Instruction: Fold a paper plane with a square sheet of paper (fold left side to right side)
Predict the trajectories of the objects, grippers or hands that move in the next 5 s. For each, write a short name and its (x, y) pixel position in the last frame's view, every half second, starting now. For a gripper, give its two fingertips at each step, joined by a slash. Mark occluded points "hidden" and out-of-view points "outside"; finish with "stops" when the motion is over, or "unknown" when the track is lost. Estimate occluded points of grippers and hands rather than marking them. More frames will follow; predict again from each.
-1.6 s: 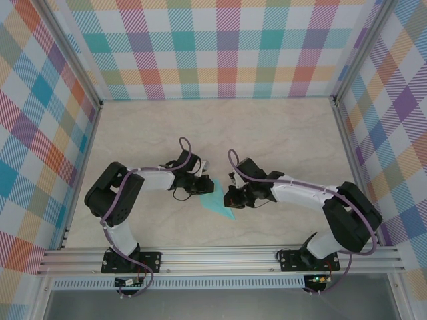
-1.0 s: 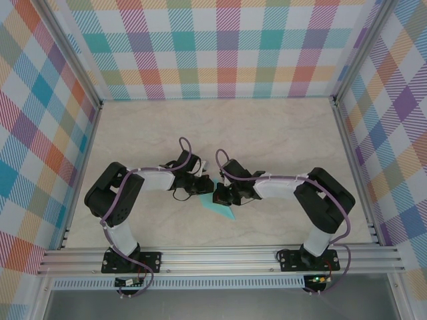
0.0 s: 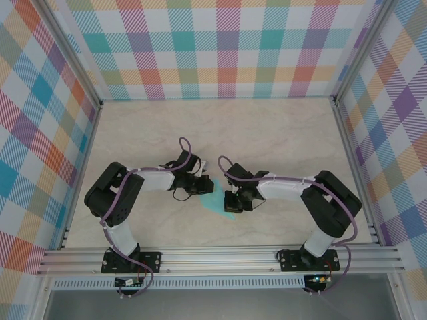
teal folded paper: (216, 199) (216, 199) (216, 199) (216, 199) (216, 199) (216, 199) (216, 199) (216, 199) (216, 198) (224, 172) (227, 158)
robot's left gripper: (211, 190)/(213, 190) (211, 190)/(213, 190) (211, 190)/(213, 190) (211, 190)/(213, 190) (211, 190)/(213, 190) (211, 189)/(214, 189) (200, 171)/(210, 168) (202, 189)/(210, 184) (212, 181)/(213, 180) (221, 149)/(221, 149) (224, 138)/(224, 138)
robot's right gripper: (227, 211)/(227, 211) (224, 204)/(224, 204) (214, 202)/(214, 202) (216, 203)/(216, 203) (229, 214)/(229, 214) (249, 223)/(250, 223) (244, 205)/(262, 205) (237, 198)/(256, 200) (238, 196)/(257, 199) (244, 177)/(255, 183) (240, 172)/(248, 174)

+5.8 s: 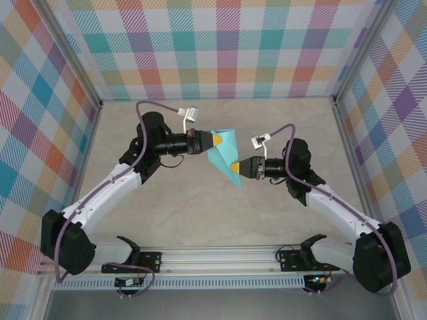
teal folded paper: (225, 155) (223, 157) (229, 159) (233, 171) (234, 177) (235, 177) (235, 177) (237, 179) (233, 182) (229, 186) (229, 191)
robot's left gripper: (222, 140)/(222, 140) (211, 148)/(215, 148) (162, 158)/(180, 158) (140, 175)/(160, 172) (140, 184)/(160, 179) (177, 185)/(192, 179) (213, 175)/(223, 169) (225, 169)/(229, 167) (221, 172)/(221, 172) (221, 175)/(221, 175) (222, 176)/(222, 176)
robot's right gripper: (231, 167)/(232, 167) (232, 171)/(232, 171) (236, 165)/(236, 165) (237, 174)/(237, 174) (233, 193)/(238, 185) (229, 193)/(249, 181) (238, 185)/(258, 185) (246, 179)/(263, 182) (245, 176)/(257, 180) (237, 173)/(243, 174) (235, 177)/(238, 178)

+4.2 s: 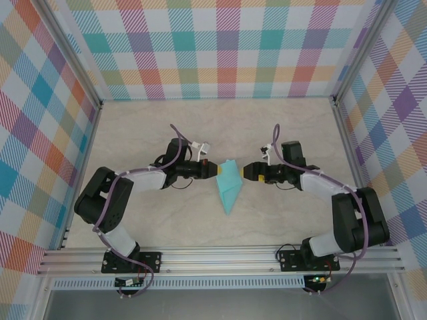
teal folded paper: (230, 184) (229, 188) (229, 192) stops
robot's left gripper: (221, 171)/(221, 171) (221, 175)/(221, 175) (222, 178)/(222, 178) (212, 177)/(222, 177) (217, 196)/(231, 205) (224, 200)/(238, 210) (223, 202)/(233, 210) (223, 203)/(230, 209) (226, 206)/(230, 210) (227, 207)/(229, 208) (227, 205)/(228, 205)
robot's right gripper: (240, 174)/(250, 176) (236, 174)/(241, 175) (235, 178)/(237, 179) (236, 182)/(236, 182) (238, 180)/(238, 181) (238, 179)/(239, 180) (238, 181)/(239, 181) (238, 181)/(239, 181) (238, 181)/(239, 181) (238, 180)/(240, 182) (253, 159)/(262, 163)

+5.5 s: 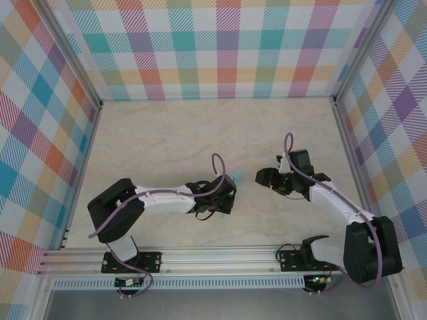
robot's left gripper: (228, 203)/(228, 203) (228, 200)/(228, 200) (229, 200)/(229, 200) (228, 200)/(228, 200) (227, 201)/(229, 200) (222, 195)/(227, 192) (218, 184)/(221, 182) (220, 186)/(223, 183) (222, 184)/(224, 181) stops
robot's right gripper: (255, 179)/(266, 184) (237, 186)/(246, 190) (230, 186)/(237, 189) stops

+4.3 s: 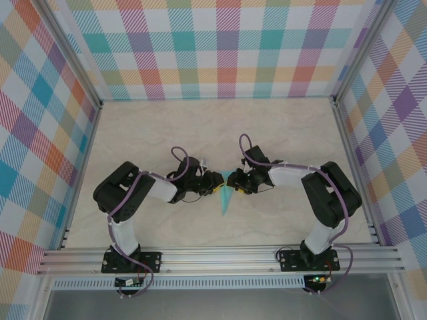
robot's right gripper: (228, 186)/(235, 189) (228, 186)/(235, 189) (229, 180)/(239, 185) (224, 165)/(238, 174) (222, 165)/(235, 175) (219, 166)/(234, 176) (219, 167)/(234, 176) (218, 167)/(234, 176) (218, 167)/(234, 176) (219, 167)/(233, 175) (222, 173)/(225, 174)

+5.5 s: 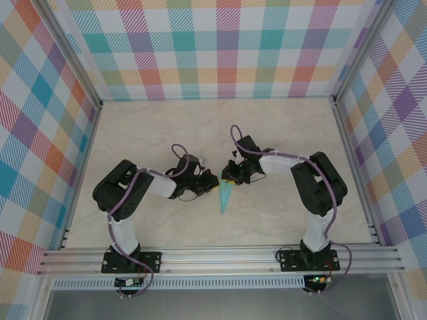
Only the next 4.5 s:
robot's left gripper: (219, 183)/(219, 183) (219, 183)/(219, 183) (220, 184)/(220, 184) (212, 184)/(214, 182) (227, 192)/(228, 192) (227, 198)/(227, 198) (225, 201)/(225, 201) stops
robot's right gripper: (223, 179)/(226, 181) (225, 180)/(228, 182) (227, 182)/(229, 183) (227, 182)/(229, 183) (227, 182)/(229, 183) (227, 182)/(229, 183) (227, 182)/(229, 183) (232, 184)/(233, 184) (225, 192)/(226, 192) (226, 193)/(227, 193)

